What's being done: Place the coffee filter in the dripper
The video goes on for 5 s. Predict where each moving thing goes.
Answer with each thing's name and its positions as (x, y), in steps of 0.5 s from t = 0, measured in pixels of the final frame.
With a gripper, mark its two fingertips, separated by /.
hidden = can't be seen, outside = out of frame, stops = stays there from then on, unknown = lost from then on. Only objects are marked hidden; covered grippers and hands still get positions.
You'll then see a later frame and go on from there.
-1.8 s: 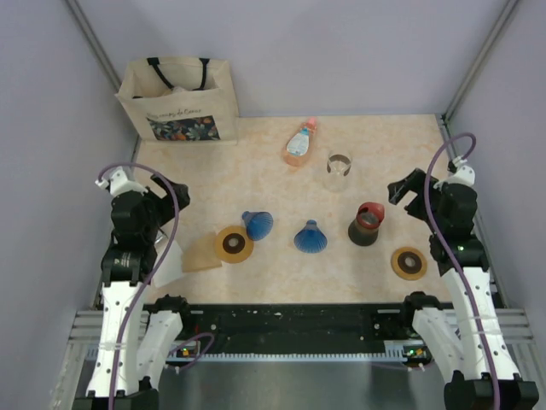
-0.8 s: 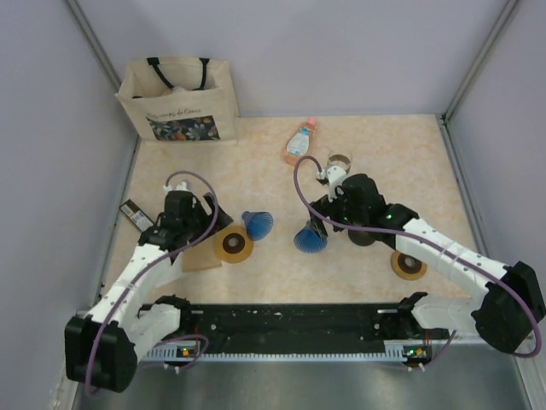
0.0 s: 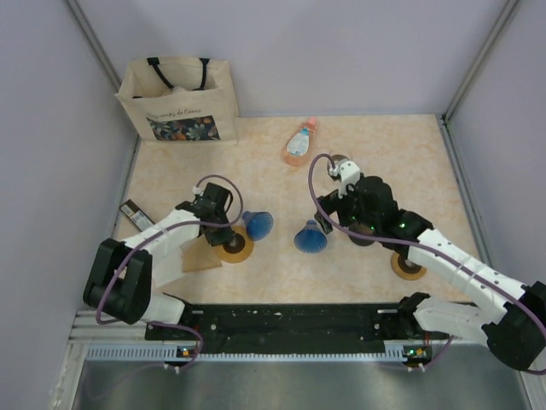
wooden ring holder: (234, 244) (225, 223) (259, 208) (286, 225) (291, 248) (296, 237) (336, 171) (333, 156) (342, 151) (342, 153) (343, 156)
blue ribbed cone dripper: (258, 225) (261, 216) (263, 204) (261, 191) (252, 186) (251, 187) (257, 192) (262, 199) (264, 207) (262, 216) (256, 225)
robot's left gripper: (225, 243)/(231, 240) (224, 233)/(224, 233) (244, 193)/(244, 193) (286, 219)/(286, 219) (291, 239)/(291, 239) (294, 237)/(294, 238) (213, 166)/(246, 166) (203, 187)/(234, 180) (212, 195)/(241, 188) (217, 200)/(246, 193) (221, 203)/(250, 197)
robot's right gripper: (316, 215)/(341, 199) (318, 217)/(343, 199) (309, 224)/(326, 197) (316, 245)/(314, 208) (311, 250)/(299, 217) (302, 242)/(301, 241) (339, 176)/(340, 175) (345, 156)/(345, 157) (354, 150)/(354, 152) (353, 153)/(354, 156) (351, 155)/(360, 173)

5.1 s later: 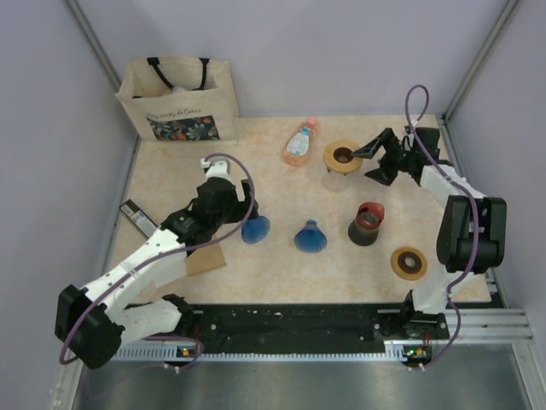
blue ribbed cone dripper: (254, 228) (244, 235) (250, 231) (261, 224) (283, 214) (308, 184) (336, 147) (344, 138) (342, 143) stops
robot's left gripper: (227, 208)/(256, 205) (229, 233)/(257, 235) (235, 232)/(244, 233) (247, 228)/(248, 228) (273, 219)/(273, 219) (275, 218)/(278, 217) (253, 195)/(278, 193) (233, 199)/(260, 196) (242, 198)/(269, 195) (282, 150)/(309, 148) (320, 140)/(336, 138)
robot's right gripper: (353, 154)/(365, 173) (387, 135)/(410, 148) (387, 143)/(411, 156) (350, 161)/(375, 158) (289, 209)/(308, 194) (294, 202)/(294, 201) (348, 135)/(348, 135) (352, 145)/(353, 145) (353, 143)/(353, 143) (355, 148)/(355, 148) (352, 148)/(352, 148)

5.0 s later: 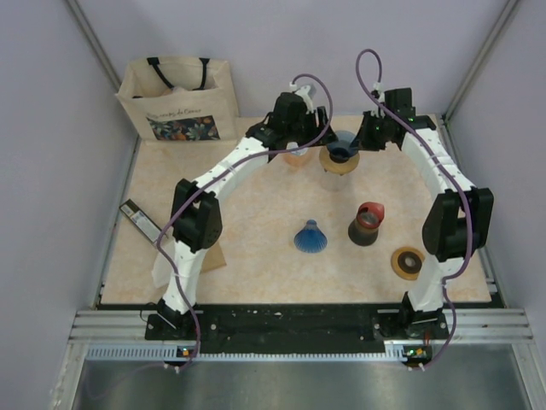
brown paper coffee filter: (205, 255) (205, 255) (205, 255) (205, 255) (205, 255) (205, 255) (205, 255) (205, 255) (205, 255) (205, 255) (220, 250)
robot's left gripper: (321, 140)/(336, 138) (329, 141)/(330, 141) (324, 140)/(325, 140) (323, 141)/(324, 141) (321, 141)/(321, 141) (321, 143)/(325, 142) (317, 145)/(332, 140) (291, 128)/(318, 121) (217, 200)/(244, 189) (186, 252)/(208, 232) (203, 253)/(224, 234)
robot's right gripper: (352, 148)/(352, 148) (349, 148)/(350, 148) (347, 148)/(347, 148) (346, 149)/(347, 149) (340, 146)/(341, 146) (338, 147)/(341, 148) (333, 136)/(343, 140) (336, 120)/(361, 129) (351, 146)/(375, 151) (348, 165)/(372, 165) (323, 188)/(350, 183)

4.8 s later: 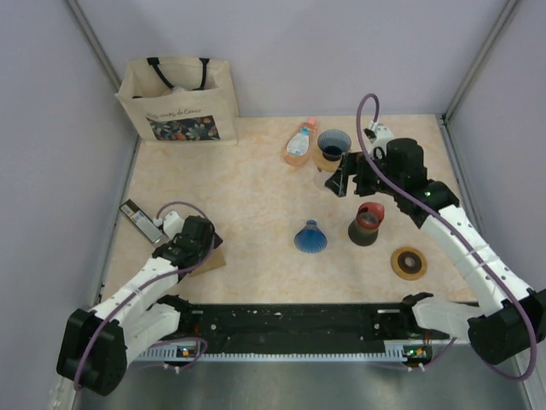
brown paper coffee filter: (205, 255) (253, 238) (263, 241) (267, 242) (268, 242) (272, 236) (279, 227) (287, 217) (290, 232) stops
robot's left gripper: (192, 259)/(214, 239) (241, 239)/(260, 224) (246, 237)/(268, 224) (241, 258)/(262, 248) (248, 254)/(267, 243) (253, 249)/(271, 239) (260, 247)/(260, 247) (273, 211)/(273, 211) (276, 224)/(276, 224) (275, 230)/(275, 230) (275, 229)/(275, 229)
robot's right gripper: (326, 183)/(352, 179) (311, 197)/(337, 190) (290, 218)/(317, 209) (268, 218)/(292, 209) (264, 233)/(286, 226) (261, 233)/(281, 229) (262, 233)/(284, 229) (287, 185)/(316, 177) (305, 225)/(325, 205) (304, 237)/(317, 211) (299, 236)/(313, 213)

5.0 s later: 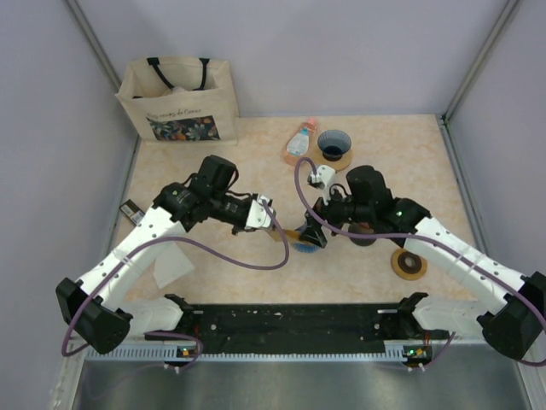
brown paper coffee filter: (291, 236) (296, 215) (301, 195) (306, 175) (305, 177) (304, 177) (304, 187) (308, 190) (316, 185) (325, 160) (331, 140)
robot's left gripper: (275, 229)/(275, 229) (279, 228)/(279, 228) (274, 192)/(282, 226) (274, 172)/(295, 175) (289, 174)/(306, 170) (295, 178)/(309, 174) (297, 181)/(299, 181) (301, 189)/(301, 189) (283, 187)/(309, 188) (232, 184)/(261, 181) (193, 202)/(219, 188)
robot's right gripper: (299, 236)/(312, 213) (292, 242)/(295, 234) (302, 219)/(302, 219) (317, 181)/(317, 181) (317, 181)/(317, 181) (316, 177)/(317, 176) (322, 176)/(322, 176) (324, 176)/(324, 176) (330, 173)/(331, 173) (349, 132)/(349, 132) (343, 140)/(343, 140)

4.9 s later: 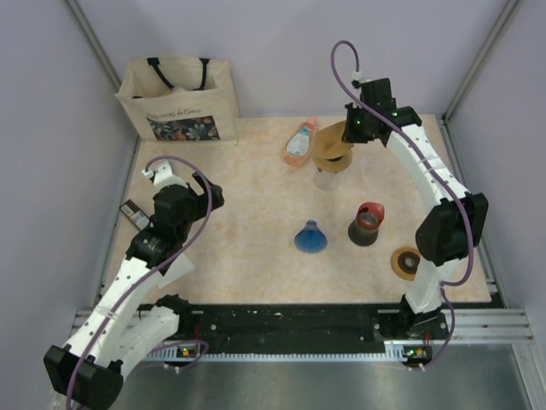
robot's right gripper: (343, 139)/(343, 139) (338, 139)/(348, 139) (340, 127)/(357, 126) (337, 127)/(343, 126) (330, 147)/(332, 147) (329, 154)/(331, 153) (328, 155)/(330, 155) (327, 155)/(332, 154) (328, 156)/(330, 155) (327, 150)/(330, 149) (326, 151)/(329, 150)

